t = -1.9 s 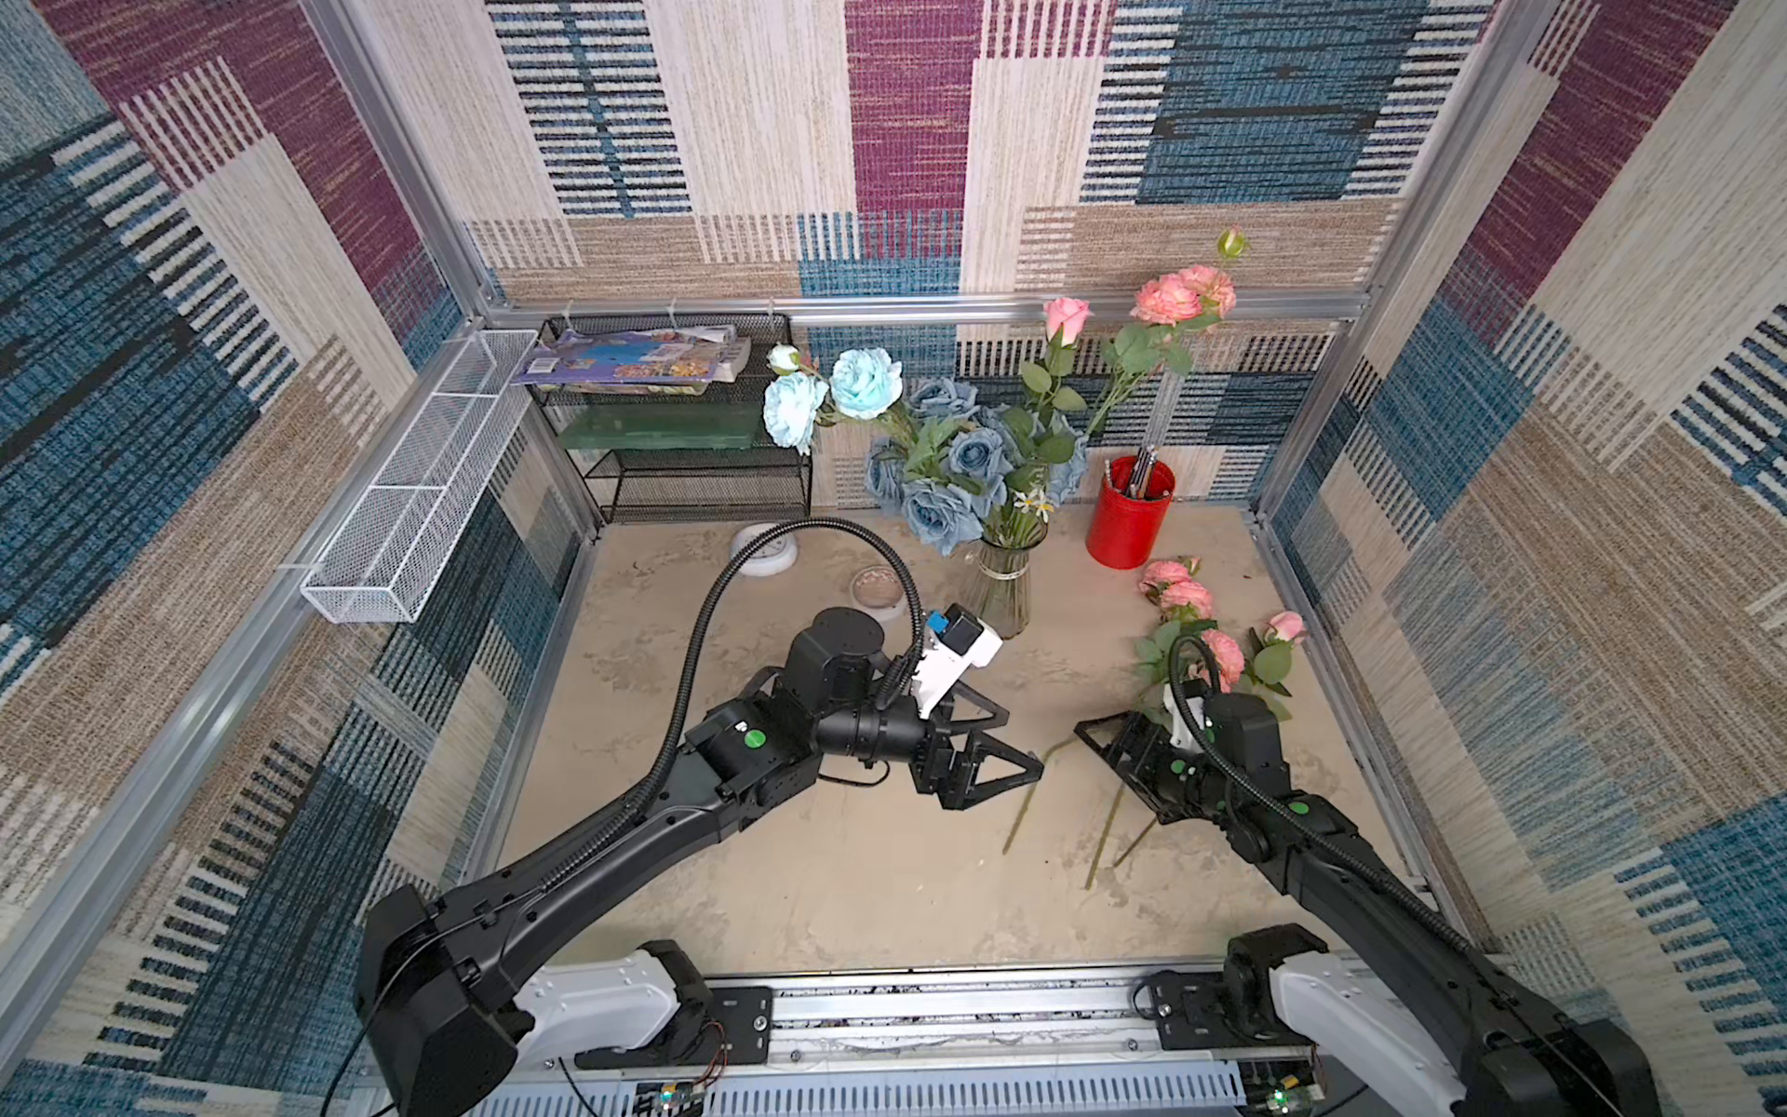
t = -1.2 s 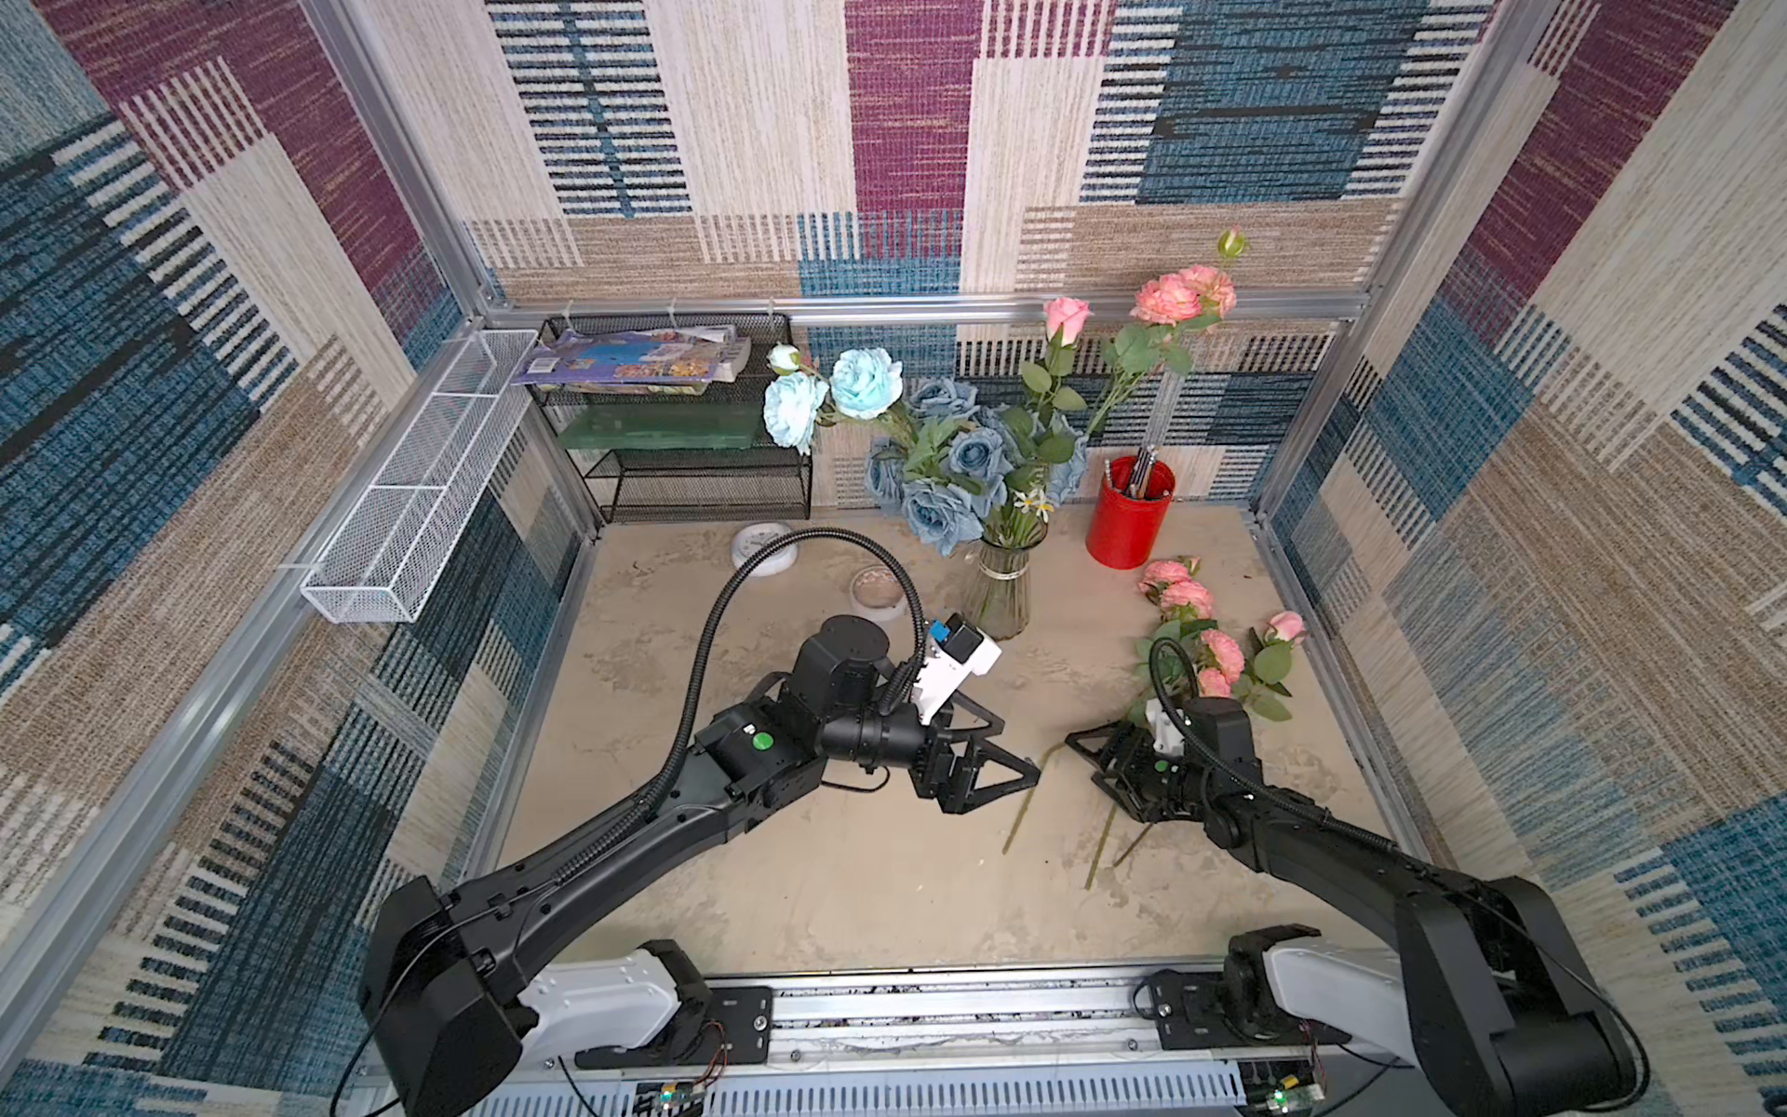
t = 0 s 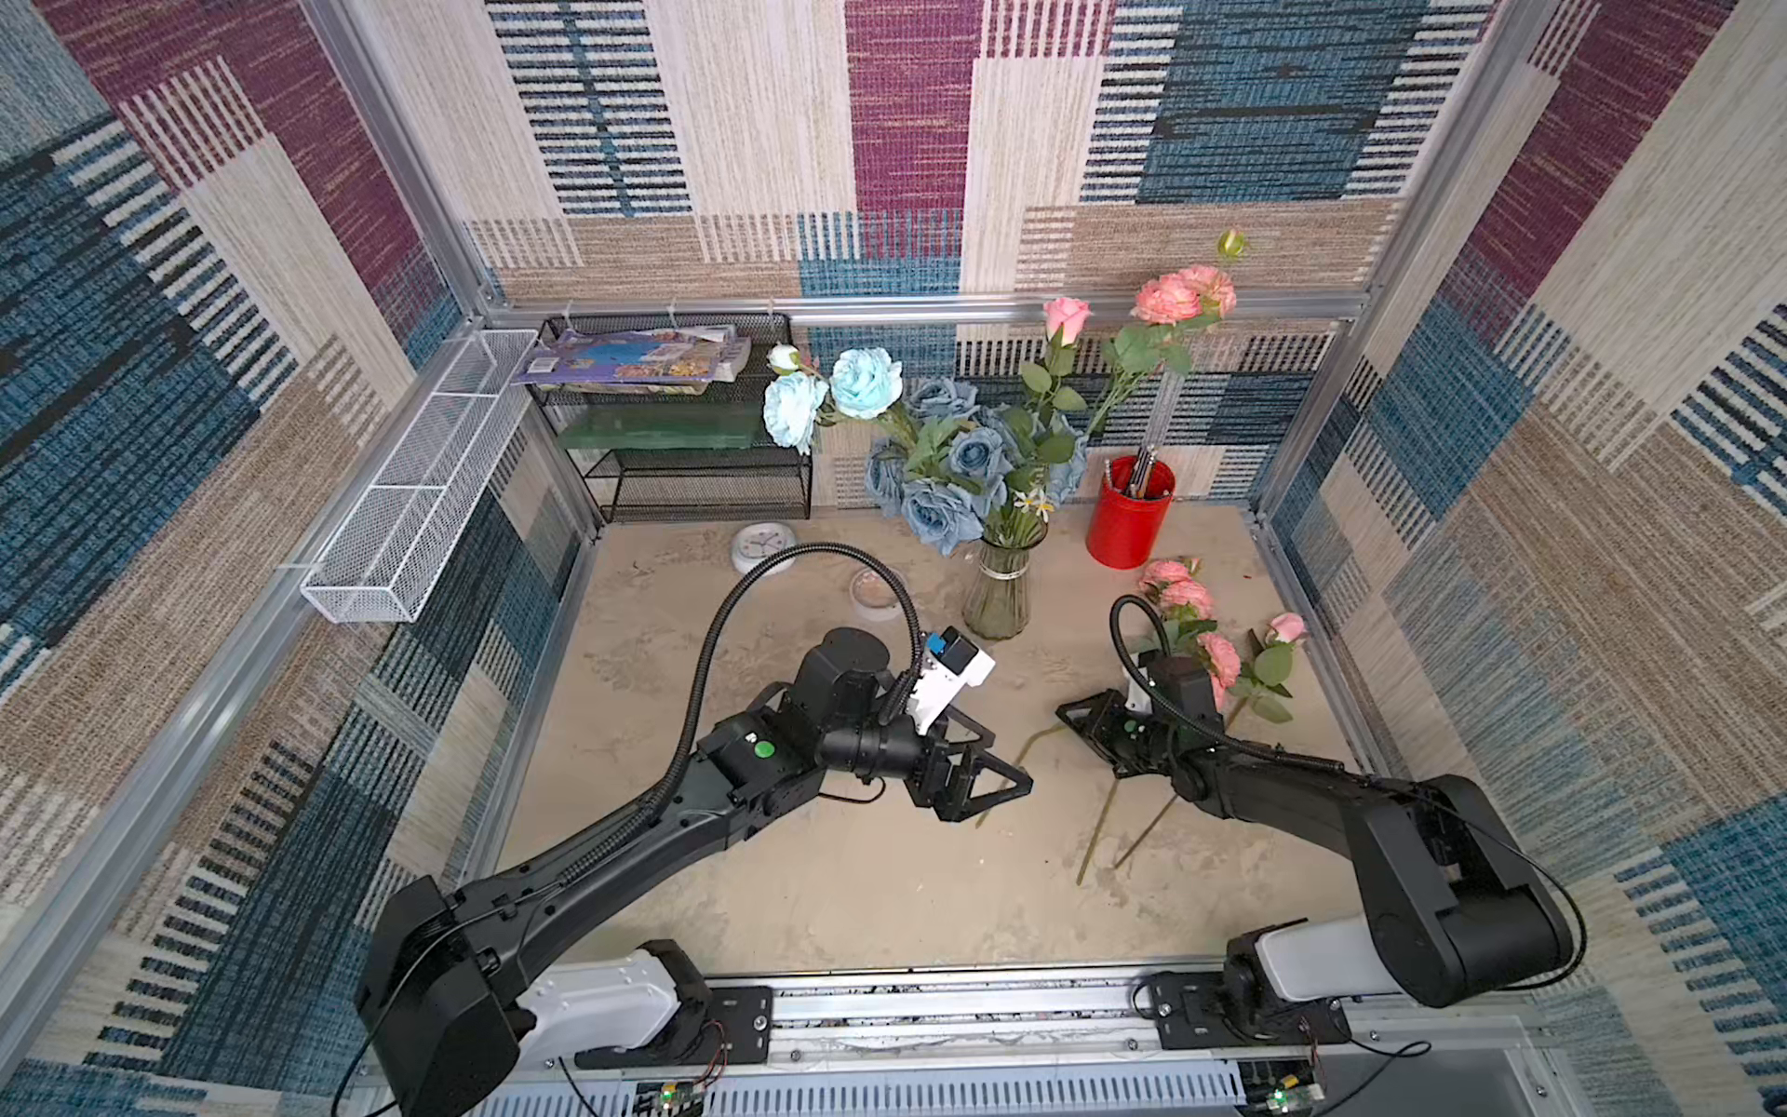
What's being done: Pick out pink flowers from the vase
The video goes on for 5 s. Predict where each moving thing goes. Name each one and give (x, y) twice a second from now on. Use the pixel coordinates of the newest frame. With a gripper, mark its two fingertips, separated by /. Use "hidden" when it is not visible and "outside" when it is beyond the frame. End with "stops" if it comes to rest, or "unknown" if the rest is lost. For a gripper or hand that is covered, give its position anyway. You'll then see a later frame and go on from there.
pink peony spray with bent stem: (1145, 704) (1145, 704) (1145, 704) (1148, 704) (1114, 642) (1189, 631) (1169, 634) (1154, 624) (1158, 615) (1162, 606) (1159, 592)
robot's left gripper: (994, 742)/(1028, 785) (988, 745)/(1023, 789) (977, 748)/(1014, 791) (976, 750)/(1014, 791) (971, 753)/(1009, 794) (988, 757)/(1021, 798) (1026, 747)/(1052, 791) (1063, 743)/(1067, 776) (1067, 763)/(1067, 766) stops
robot's right gripper: (1061, 713)/(1072, 723) (1056, 731)/(1072, 754) (1054, 720)/(1063, 742) (1066, 703)/(1070, 717) (1048, 680)/(1049, 682) (1097, 683)/(1098, 683) (1075, 700)/(1075, 699) (1068, 716)/(1067, 715) (1072, 709)/(1072, 708) (1071, 697)/(1071, 696) (1080, 689)/(1080, 688)

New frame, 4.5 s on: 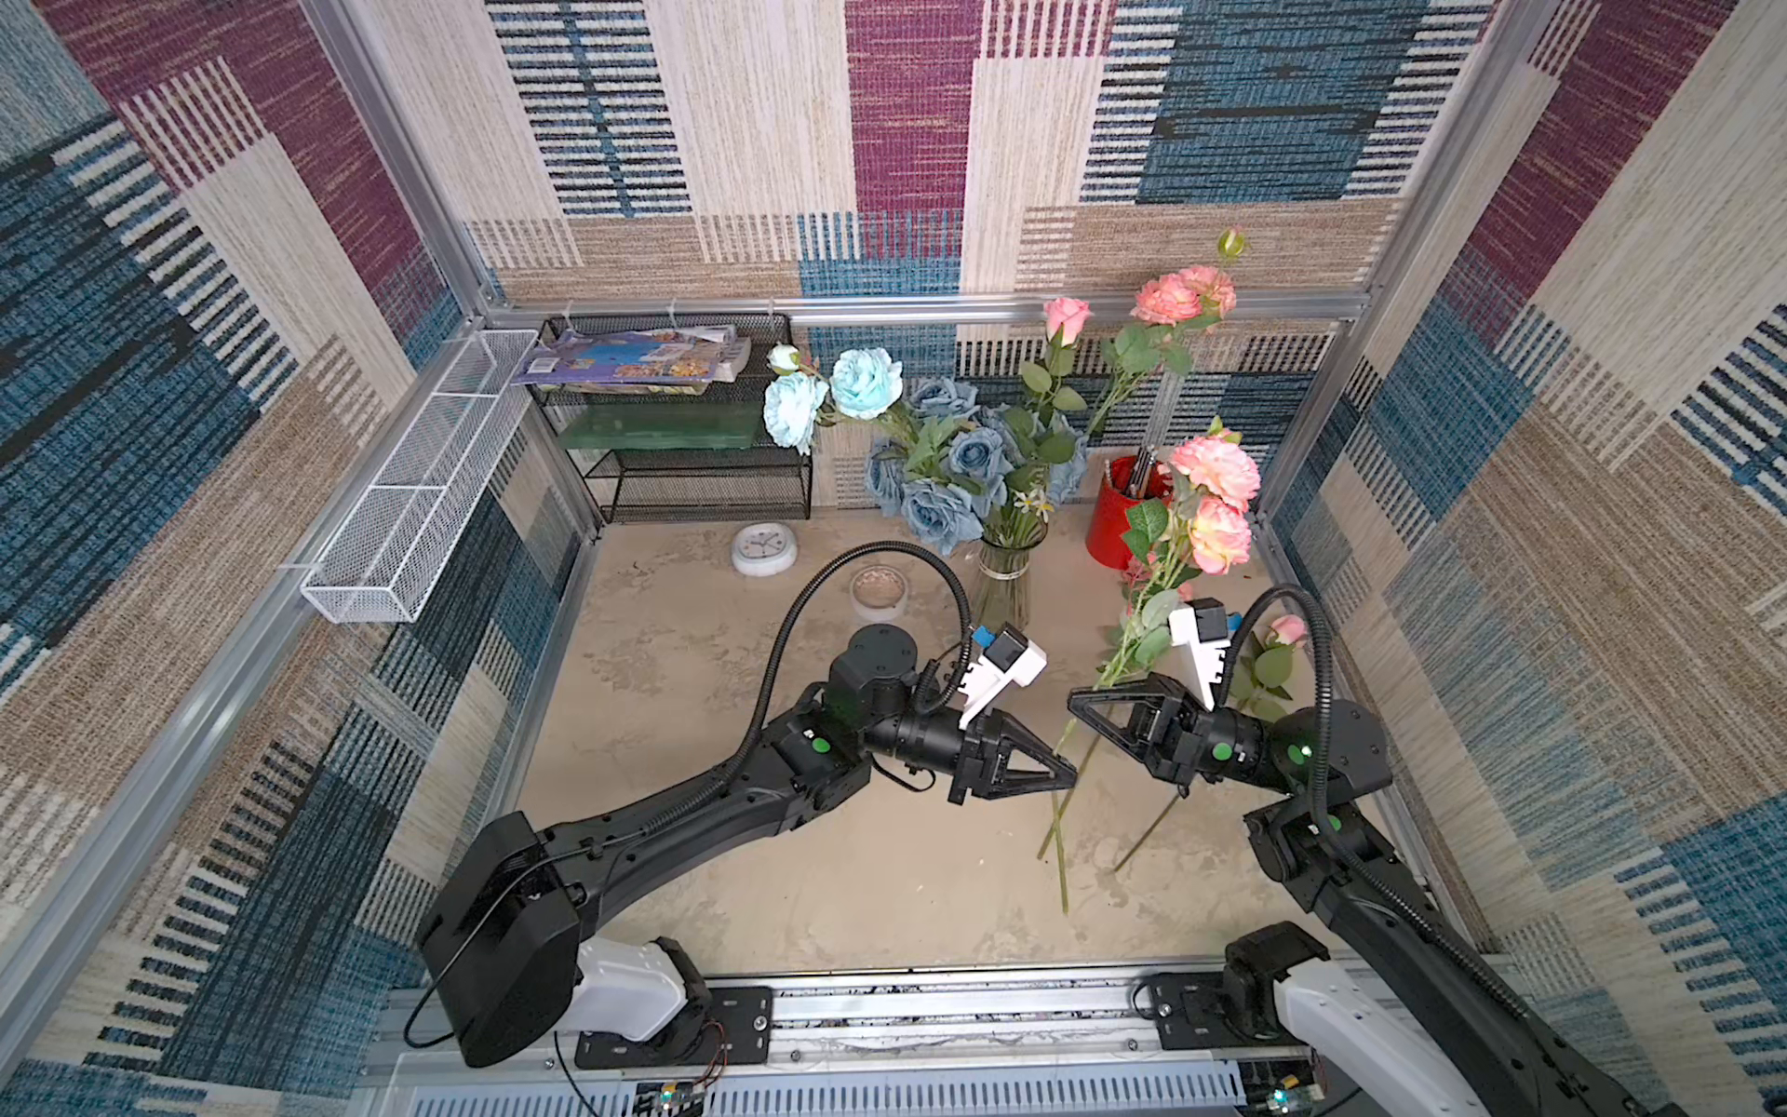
pink peony spray with bent stem: (1162, 606) (1159, 592) (1136, 603) (1175, 631) (1215, 659) (1162, 687) stops
pink peony spray with green bud: (1136, 377) (1136, 377) (1136, 377) (1136, 377) (1136, 377) (1136, 377) (1136, 377) (1136, 377) (1138, 371) (1139, 365) (1215, 271)
robot's left gripper: (1073, 776)/(1073, 780) (1066, 769)/(1067, 771) (1068, 784)/(1069, 786) (1024, 768)/(1047, 813) (948, 729)/(989, 790) (936, 721)/(981, 779) (917, 695)/(975, 752) (884, 692)/(949, 737) (871, 687)/(938, 726) stops
robot's right gripper: (1071, 697)/(1071, 696) (1080, 689)/(1080, 688) (1071, 693)/(1071, 692) (1087, 664)/(1089, 663) (1150, 704)/(1151, 705) (1140, 702)/(1152, 715) (1086, 601)/(1132, 624) (1090, 495)/(1121, 514) (1050, 473)/(1064, 481) (1032, 447)/(1034, 448) (1076, 376)/(1077, 376)

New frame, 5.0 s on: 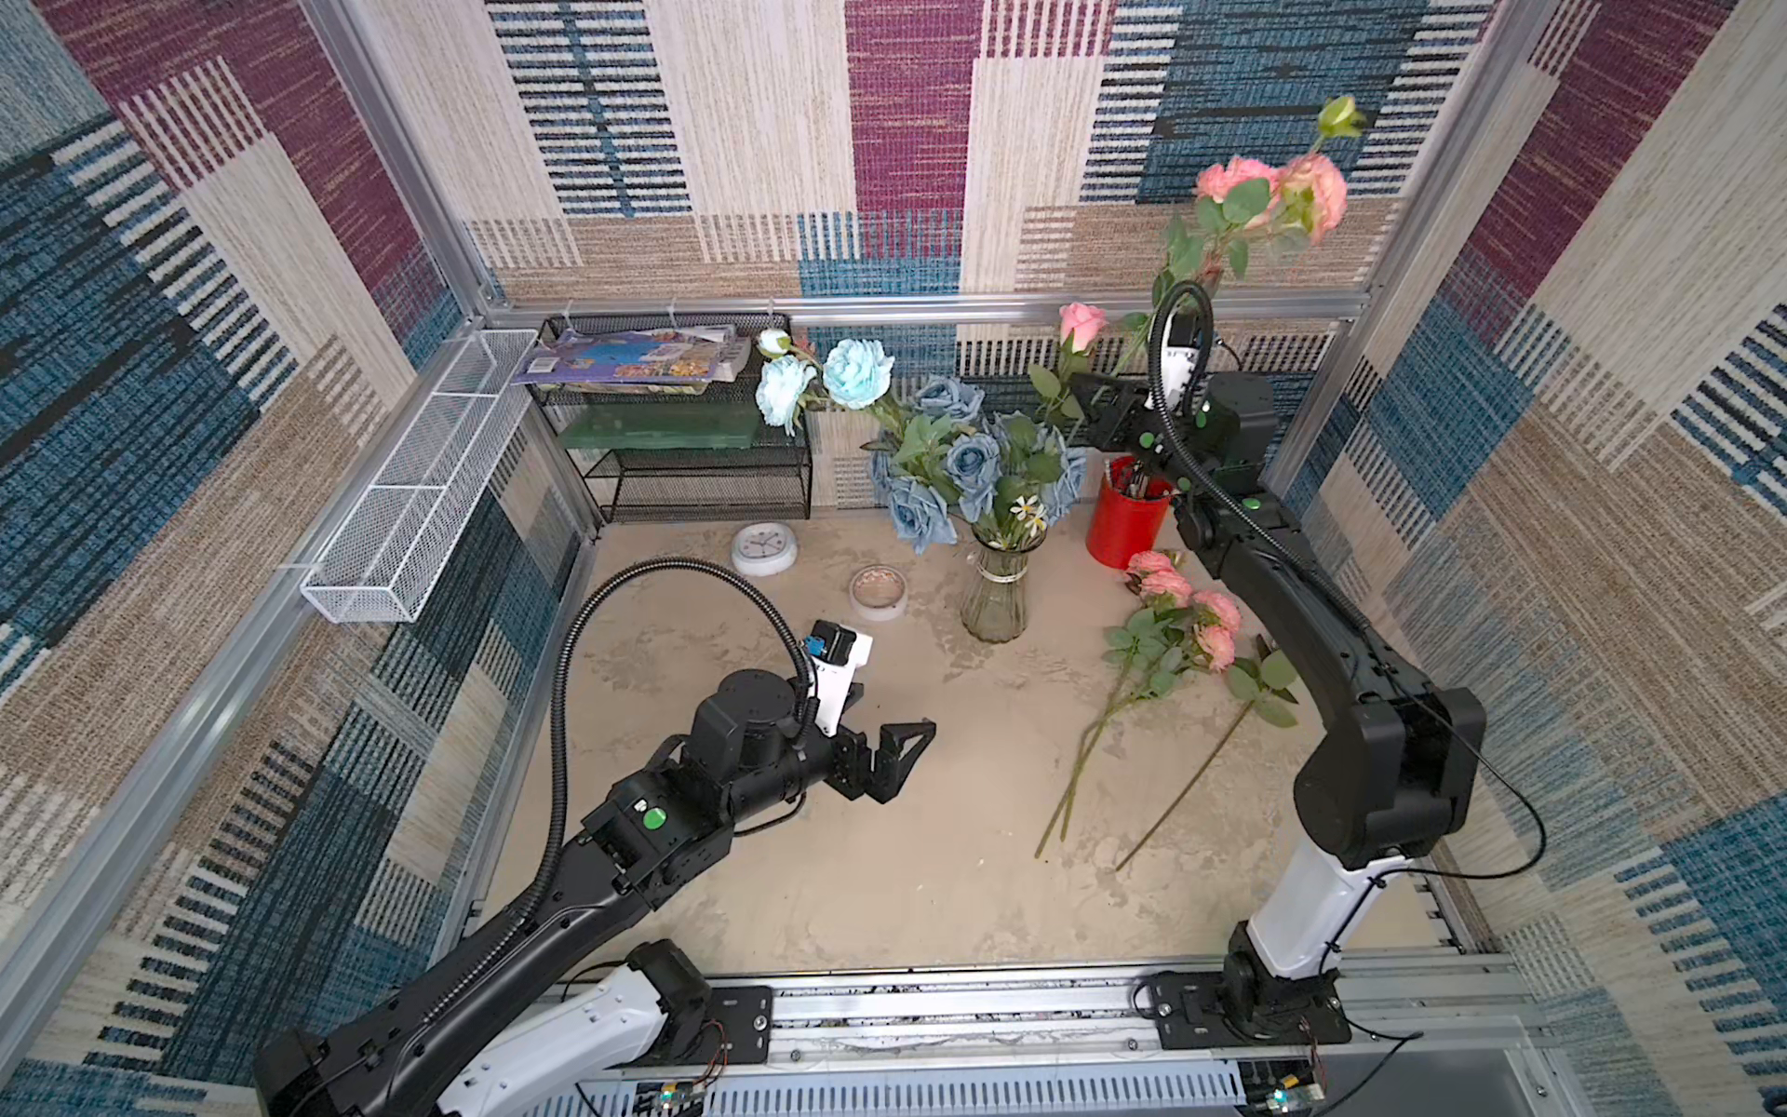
pink peony spray with green bud: (1215, 271) (1424, 168) (1522, 357) (1370, 508) (1217, 660) (1184, 690) stops
single pink rose: (1053, 419) (1055, 419) (1053, 419) (1053, 419) (1053, 419) (1053, 419) (1053, 419) (1050, 415) (1046, 410) (1042, 406) (1062, 349)
robot's left gripper: (864, 691)/(931, 729) (869, 695)/(934, 731) (884, 687)/(949, 719) (886, 692)/(951, 722) (883, 697)/(948, 727) (888, 704)/(952, 729) (901, 704)/(962, 731) (883, 697)/(947, 722) (910, 671)/(974, 694) (902, 679)/(966, 702) (901, 681)/(965, 705)
robot's right gripper: (1076, 376)/(1077, 376) (1177, 314)/(1179, 314) (1271, 450)/(1273, 451) (1172, 596)/(1174, 598) (1148, 688)/(1153, 694) (1131, 657)/(1166, 688) (1126, 566)/(1169, 584) (1080, 462)/(1105, 463) (1021, 454)/(1032, 446) (1021, 427)/(1022, 427) (1040, 367)/(1041, 367)

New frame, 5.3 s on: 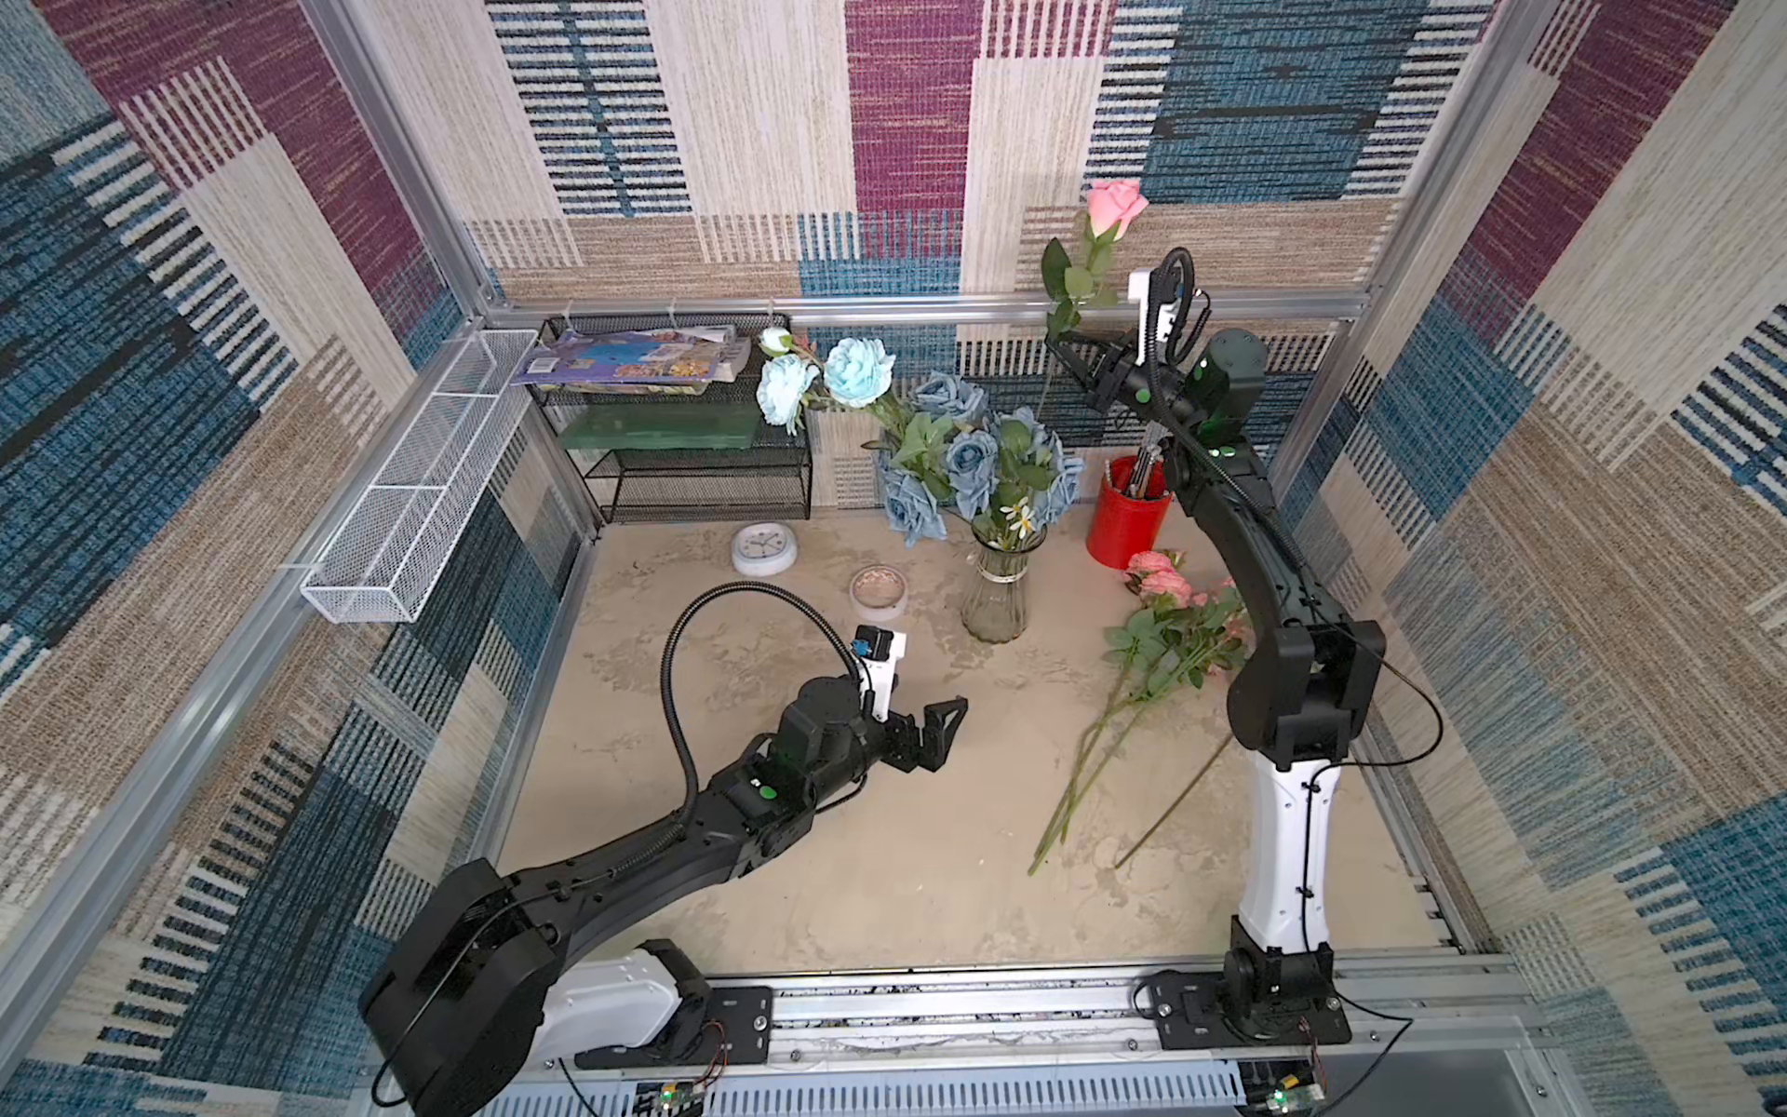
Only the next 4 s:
single pink rose: (1078, 307) (1128, 223) (1212, 162) (1189, 385) (1167, 609) (1173, 673) stops
robot's left gripper: (899, 681)/(964, 704) (898, 693)/(961, 718) (894, 698)/(956, 722) (879, 704)/(943, 727) (871, 710)/(935, 731) (853, 712)/(921, 730) (717, 688)/(800, 682) (633, 710)/(705, 693) (664, 696)/(734, 687)
robot's right gripper: (1052, 332)/(1053, 331) (1096, 254)/(1098, 253) (1173, 208)/(1176, 208) (1262, 382)/(1264, 383) (1162, 584)/(1163, 585) (1159, 651)/(1168, 663) (1158, 621)/(1204, 662) (1201, 649)/(1271, 684) (1210, 654)/(1280, 680)

